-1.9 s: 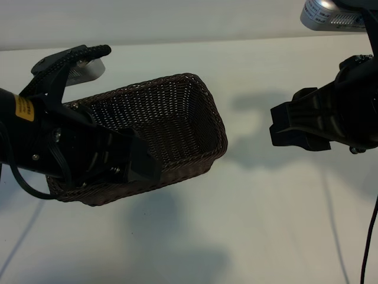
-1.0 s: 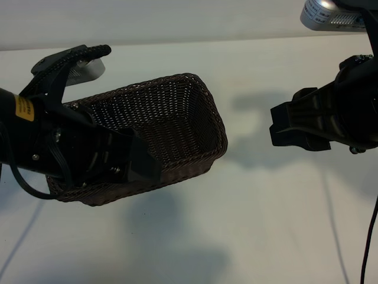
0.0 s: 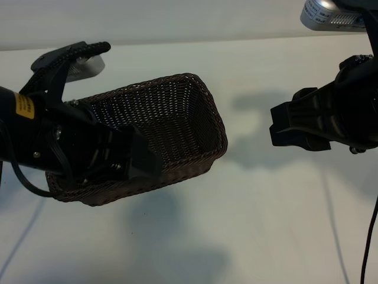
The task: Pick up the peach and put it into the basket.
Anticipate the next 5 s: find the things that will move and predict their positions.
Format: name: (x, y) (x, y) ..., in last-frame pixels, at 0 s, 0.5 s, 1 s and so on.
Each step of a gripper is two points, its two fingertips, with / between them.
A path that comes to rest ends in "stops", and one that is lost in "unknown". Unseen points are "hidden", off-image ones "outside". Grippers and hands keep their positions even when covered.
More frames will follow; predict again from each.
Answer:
dark brown wicker basket: (136, 140) (136, 140) (136, 140) (136, 140) (136, 140) (136, 140) (137, 137) (140, 124) (154, 120) (170, 119) (187, 118)
robot's left gripper: (126, 169)/(159, 169) (88, 162)/(123, 164) outside/(35, 147) (0, 163)/(35, 150) (37, 170)/(67, 158) (53, 176)/(80, 163) (68, 169)/(73, 167) (69, 156)/(74, 154) (88, 136)/(93, 134) (110, 120)/(115, 119) (122, 129)/(127, 128)

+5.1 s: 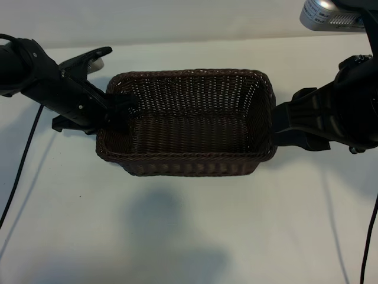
robot's left gripper: (123, 132)/(127, 131) (125, 130)/(134, 127) (118, 120)/(143, 111) (81, 101)/(110, 97) (68, 103)/(98, 99) (76, 120)/(104, 119) (107, 141)/(137, 147) (108, 162)/(139, 169) stops

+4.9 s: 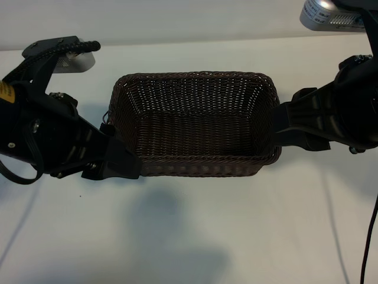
robot's left gripper: (106, 164)/(138, 170) (106, 164)/(137, 170) (104, 167)/(136, 174) (113, 163)/(144, 168) (126, 158)/(157, 160) (129, 157)/(159, 158) stops

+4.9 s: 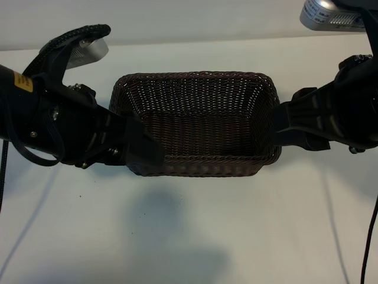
pink peach: hidden hidden (305, 117) (305, 117) (305, 117) (305, 117) (304, 118) (311, 113) (322, 102) (334, 91) (308, 92)
robot's right gripper: (275, 136)/(305, 133) (283, 141)/(314, 138) (322, 108)/(354, 100) (337, 65)/(373, 60) (331, 63)/(361, 61) (307, 107)/(332, 105) (300, 117)/(321, 115) (306, 122)/(310, 122) (325, 102)/(329, 102) (342, 86)/(346, 86) (323, 83)/(327, 83)

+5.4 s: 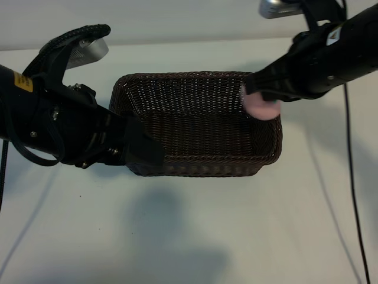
pink peach: (260, 100) (229, 124) (216, 136) (209, 147) (208, 150) stops
robot's right gripper: (265, 93)/(268, 93) (231, 121)/(234, 120) (214, 134)/(217, 133) (205, 135)/(223, 131) (212, 114)/(235, 109) (245, 98)/(271, 90) (263, 108)/(291, 99) (292, 133)/(321, 125) (287, 153)/(316, 144) (285, 153)/(316, 145) (284, 153)/(314, 146)

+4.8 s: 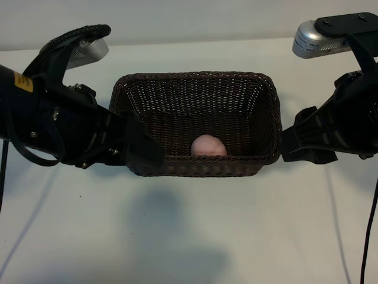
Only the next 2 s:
robot's right gripper: (285, 153)/(315, 145) (279, 153)/(309, 146) (273, 150)/(303, 144) (270, 149)/(300, 144) (269, 150)/(299, 145)

